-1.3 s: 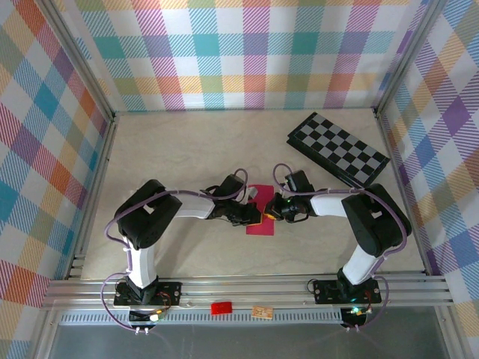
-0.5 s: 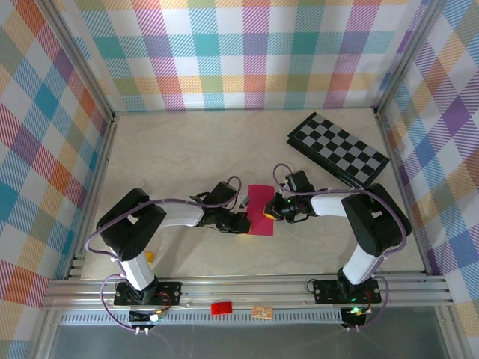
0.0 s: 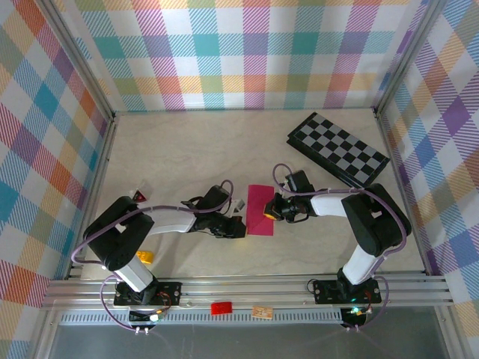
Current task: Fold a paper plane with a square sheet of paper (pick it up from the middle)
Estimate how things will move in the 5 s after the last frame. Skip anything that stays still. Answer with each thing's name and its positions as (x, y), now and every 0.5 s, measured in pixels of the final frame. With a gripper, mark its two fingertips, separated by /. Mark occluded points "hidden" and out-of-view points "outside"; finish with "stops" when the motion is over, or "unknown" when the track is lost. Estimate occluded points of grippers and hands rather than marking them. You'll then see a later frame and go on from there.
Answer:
red folded paper: (260, 210) (265, 207) (269, 205) (273, 202) (276, 204) (269, 214) stops
robot's left gripper: (245, 234)/(246, 234) (251, 227)/(251, 227) (251, 227)/(251, 227) (251, 228)/(251, 228) (247, 228)/(247, 228) (257, 225)/(257, 225) (262, 226)/(262, 226) (261, 227)/(261, 227) (261, 227)/(261, 227) (267, 214)/(267, 214) (263, 219)/(263, 219)
robot's right gripper: (266, 213)/(266, 214) (266, 213)/(267, 213) (260, 209)/(262, 210) (269, 211)/(270, 211) (272, 214)/(272, 215) (267, 222)/(268, 223) (273, 214)/(274, 215) (277, 215)/(278, 216) (284, 211)/(286, 213) (279, 220)/(285, 224) (273, 233)/(282, 239)

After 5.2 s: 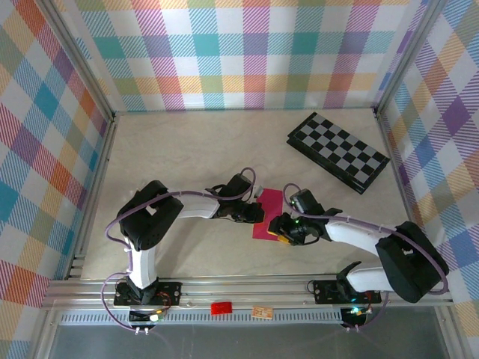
red folded paper: (268, 215) (268, 214) (267, 214) (267, 213) (266, 214) (264, 216) (273, 208) (281, 199) (299, 202) (284, 207) (264, 210)
robot's left gripper: (263, 219)/(263, 219) (263, 219)/(263, 219) (263, 220)/(263, 220) (263, 220)/(263, 220) (262, 220)/(262, 220) (260, 222)/(260, 222) (255, 216)/(259, 216) (236, 197)/(242, 198) (203, 194)/(215, 194) (187, 197)/(200, 195) (187, 199)/(200, 196)
robot's right gripper: (270, 232)/(279, 237) (268, 228)/(278, 234) (265, 222)/(275, 229) (269, 212)/(277, 219) (275, 212)/(278, 215) (275, 213)/(276, 214) (276, 209)/(277, 210) (288, 193)/(289, 193) (302, 193)/(302, 193) (273, 202)/(274, 201) (251, 206)/(252, 205)

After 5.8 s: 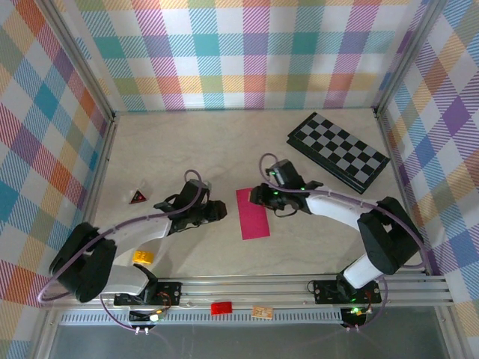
robot's left gripper: (213, 212)/(223, 210) (231, 214)/(239, 212) (236, 216)/(244, 214) (241, 217)/(247, 215) (245, 215)/(245, 215) (244, 210)/(244, 210) (244, 208)/(244, 208) (244, 208)/(244, 208) stops
robot's right gripper: (251, 200)/(257, 201) (260, 212)/(261, 213) (262, 215)/(264, 216) (262, 214)/(264, 215) (260, 212)/(265, 215) (262, 211)/(271, 211) (246, 240)/(255, 227) (246, 230)/(252, 220) (249, 226)/(252, 221) (249, 225)/(251, 222) (249, 226)/(249, 225)

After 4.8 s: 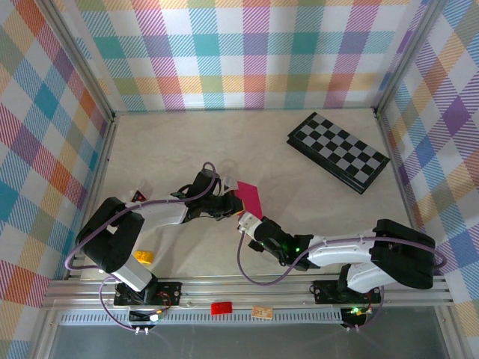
red folded paper: (249, 206) (247, 211) (244, 215) (242, 218) stops
robot's left gripper: (243, 208)/(244, 208) (228, 207)/(237, 204) (225, 203)/(230, 201) (237, 205)/(239, 204) (238, 207)/(238, 206) stops
robot's right gripper: (250, 224)/(250, 223) (250, 226)/(250, 225) (238, 231)/(239, 231) (236, 231)/(237, 231) (237, 233)/(237, 233) (241, 230)/(241, 230) (245, 229)/(246, 229) (248, 228)/(248, 228) stops

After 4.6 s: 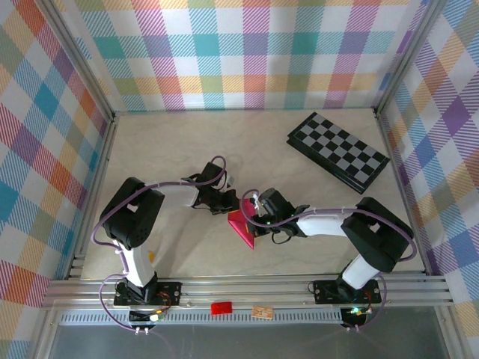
robot's left gripper: (237, 208)/(238, 208) (237, 208)/(238, 208) (237, 208)/(238, 208) (237, 208)/(238, 208) (237, 208)/(238, 208) (236, 197)/(242, 196) (234, 218)/(234, 217) (239, 218)/(240, 218) (235, 225)/(235, 225) (240, 218)/(240, 218) (237, 224)/(237, 224)

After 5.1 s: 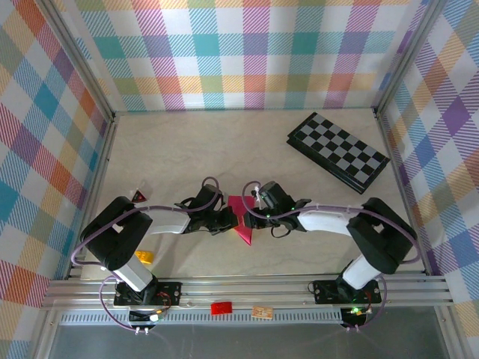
robot's right gripper: (247, 220)/(254, 218) (243, 225)/(245, 225) (243, 236)/(244, 236) (248, 238)/(249, 238) (239, 237)/(241, 237) (250, 247)/(252, 247) (237, 235)/(239, 235) (245, 246)/(248, 246) (243, 238)/(245, 238) stops

